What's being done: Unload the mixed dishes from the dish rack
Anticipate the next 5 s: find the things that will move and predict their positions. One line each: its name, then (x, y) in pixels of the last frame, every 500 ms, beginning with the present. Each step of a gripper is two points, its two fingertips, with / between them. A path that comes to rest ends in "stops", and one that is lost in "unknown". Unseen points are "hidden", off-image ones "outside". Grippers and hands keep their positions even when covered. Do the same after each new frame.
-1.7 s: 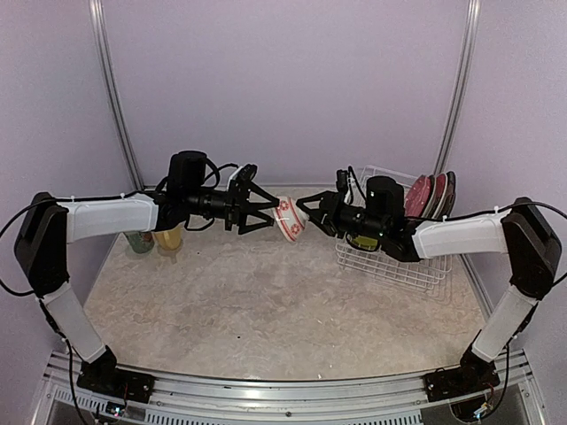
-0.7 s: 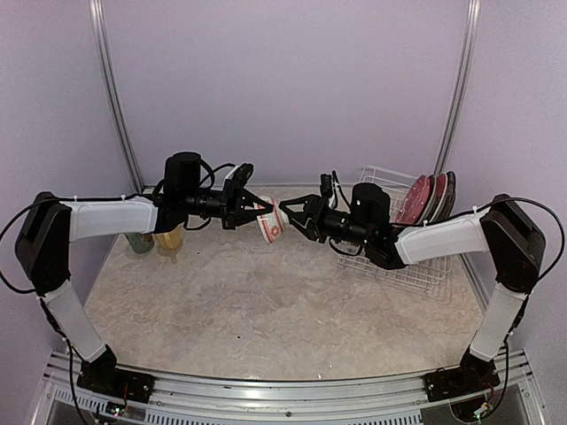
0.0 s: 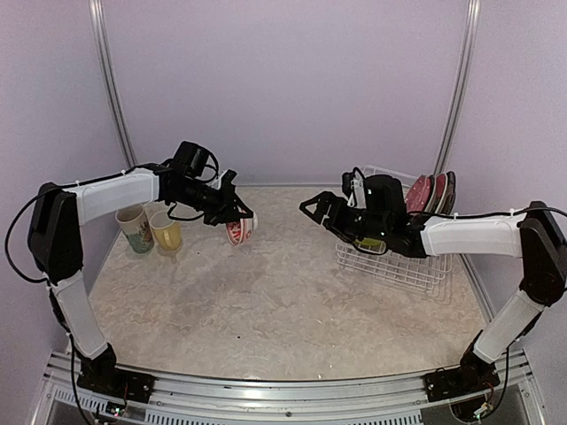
red and white patterned bowl: (241, 228) (205, 239) (199, 237) (203, 237) stops
robot's left gripper: (250, 217)/(251, 216) (222, 241)/(223, 241) (214, 242)/(216, 243) (212, 242)/(218, 245) (207, 231)/(224, 237) (211, 217)/(241, 225) (215, 209)/(247, 217) (221, 212)/(252, 221) (228, 212)/(259, 224) stops
robot's right gripper: (301, 207)/(323, 223) (318, 214)/(350, 221) (341, 212)/(377, 216) (344, 213)/(380, 216) (361, 215)/(395, 219) (359, 215)/(390, 219) (364, 231)/(387, 210) (372, 245)/(381, 214) (366, 242)/(373, 211) (364, 244)/(370, 213) (363, 245)/(368, 213)

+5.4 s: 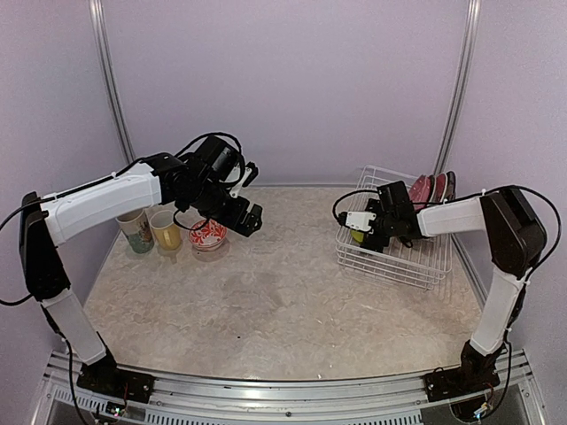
lime green bowl: (367, 230) (369, 221) (373, 215) (376, 218) (373, 224) (371, 229) (371, 229) (371, 229) (367, 225) (362, 211) (356, 197)
robot's left gripper: (228, 212)/(260, 227) (228, 212)/(260, 227) (229, 211)/(261, 228) (229, 211)/(261, 228) (229, 211)/(261, 228) (230, 212)/(262, 229) (231, 213)/(263, 231) (233, 213)/(265, 232) (233, 214)/(265, 232) (232, 213)/(264, 228) (229, 200)/(260, 203)
robot's right gripper: (362, 243)/(368, 211) (367, 231)/(376, 200) (368, 214)/(381, 185) (379, 206)/(387, 189) (385, 202)/(389, 193) (366, 199)/(381, 180) (363, 210)/(388, 201) (372, 220)/(394, 216) (381, 227)/(385, 226) (387, 219)/(388, 219) (378, 195)/(379, 195)

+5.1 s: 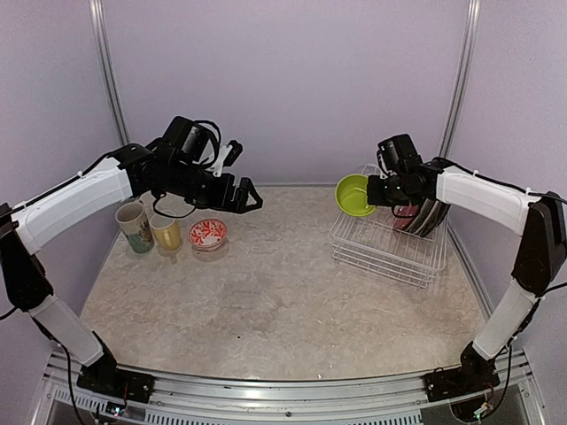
lime green bowl: (355, 195) (313, 208) (272, 222) (258, 228) (251, 224) (234, 217) (208, 211) (206, 223) (206, 228) stops
robot's left gripper: (230, 202)/(261, 204) (234, 210)/(259, 206) (241, 230)/(255, 229) (238, 232)/(244, 232) (237, 231)/(238, 231) (218, 219)/(219, 219) (194, 219)/(195, 219) (189, 229)/(191, 229) (186, 230)/(194, 229) (182, 214)/(203, 212) (199, 196)/(226, 197)
robot's right gripper: (373, 196)/(374, 196) (317, 208)/(318, 208) (284, 223)/(284, 223) (276, 225)/(276, 225) (265, 225)/(280, 223) (283, 207)/(310, 205) (313, 206)/(342, 204) (338, 194)/(373, 193) (342, 194)/(379, 192) (343, 209)/(383, 203) (363, 223)/(402, 219)

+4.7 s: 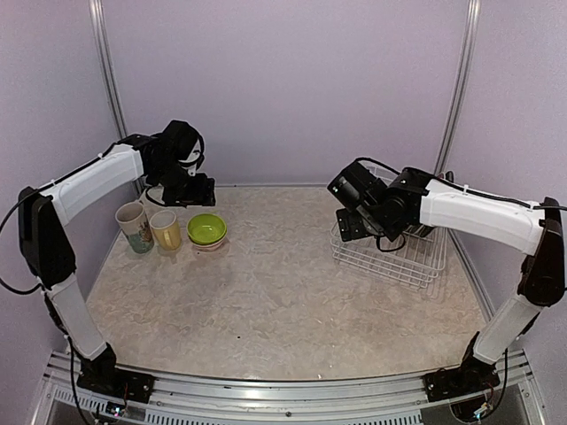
cream plate with black striped rim: (439, 205) (439, 205) (439, 205) (439, 205) (439, 205) (439, 205) (439, 205) (439, 205) (440, 203) (446, 196) (451, 195)
robot's left gripper: (188, 204)/(215, 204) (210, 196)/(238, 199) (232, 209)/(259, 214) (237, 218)/(264, 223) stops
robot's right gripper: (350, 223)/(389, 215) (380, 212)/(418, 215) (412, 199)/(445, 208) (447, 183)/(473, 192) (455, 175)/(469, 180) (452, 181)/(462, 184) (450, 189)/(458, 191) (454, 193)/(455, 193) (452, 190)/(453, 190) (458, 181)/(459, 181) (461, 178)/(462, 178)

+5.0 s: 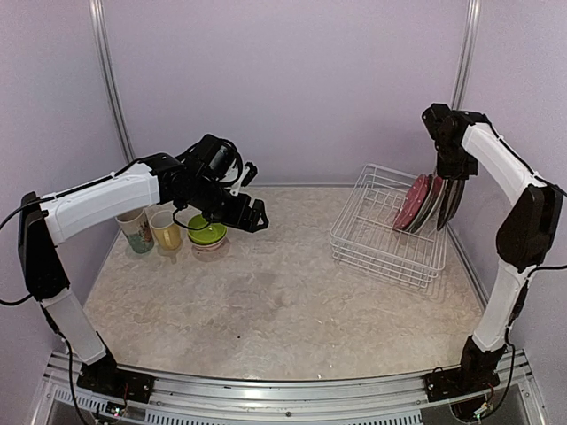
cream plate with black striped rim: (451, 196) (465, 192) (439, 178) (380, 192) (316, 207) (281, 218) (242, 248) (207, 283) (193, 294) (190, 298) (189, 300)
robot's left gripper: (237, 219)/(267, 226) (238, 220)/(268, 226) (234, 216)/(261, 213) (240, 212)/(259, 197) (233, 226)/(247, 200) (247, 240)/(253, 225) (221, 258)/(221, 257) (180, 301)/(181, 299) (171, 307)/(171, 305) (159, 319)/(168, 301) (142, 315)/(159, 283)
robot's right gripper: (463, 176)/(464, 176) (482, 171)/(483, 171) (466, 162)/(467, 162) (410, 182)/(411, 182) (340, 198)/(340, 198) (305, 210)/(305, 210) (285, 226)/(293, 234) (291, 214)/(314, 220) (299, 211)/(325, 216) (306, 208)/(331, 212) (322, 202)/(350, 206)

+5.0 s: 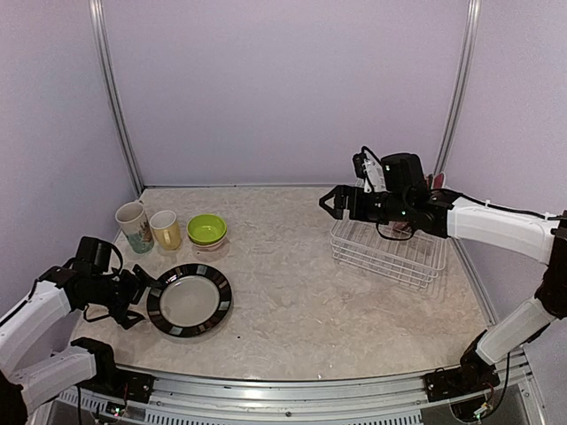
robot's left gripper: (143, 315)/(159, 284) (124, 273)/(140, 240) (130, 204)/(149, 179) (153, 185)/(171, 164) (130, 186)/(149, 167) (124, 183)/(142, 163) (128, 184)/(147, 166) (131, 185)/(150, 167) (136, 185)/(156, 169) stops
robot's right gripper: (321, 202)/(349, 206) (349, 204)/(381, 206) (398, 202)/(435, 207) (413, 200)/(451, 206) (434, 194)/(469, 203) (439, 186)/(465, 196) (443, 183)/(462, 190) (442, 187)/(454, 191) (444, 187)/(447, 188) stops

